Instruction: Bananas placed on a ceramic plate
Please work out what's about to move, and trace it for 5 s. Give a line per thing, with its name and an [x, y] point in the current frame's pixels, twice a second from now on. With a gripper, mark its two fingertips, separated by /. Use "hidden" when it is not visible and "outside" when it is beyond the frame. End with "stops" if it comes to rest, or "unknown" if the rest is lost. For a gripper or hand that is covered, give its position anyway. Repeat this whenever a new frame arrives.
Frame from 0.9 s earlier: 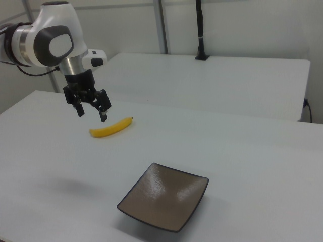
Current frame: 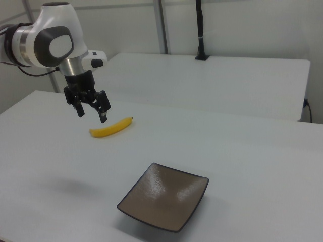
yellow banana: [112, 129] [112, 129] [112, 129] [112, 129] [112, 129] [112, 127] [114, 120] [107, 120] [104, 125] [125, 149] [147, 173]
gripper: [104, 121]/[83, 115] [101, 121]/[82, 115] [102, 113]/[90, 103] [106, 115]/[98, 103] [110, 129]/[103, 117] [111, 134]/[107, 126] [114, 126]/[111, 123] [110, 120]/[106, 118] [108, 124]/[103, 123] [120, 133]/[114, 133] [152, 152]/[145, 151]

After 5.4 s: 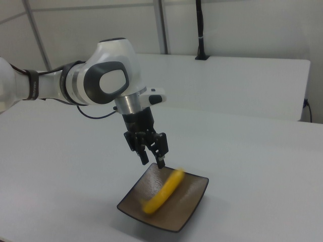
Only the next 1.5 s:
yellow banana: [164, 193] [169, 195] [169, 197] [161, 199]
gripper: [162, 166]/[147, 163] [160, 149]/[139, 145] [128, 125]/[109, 118] [98, 121]/[78, 118]

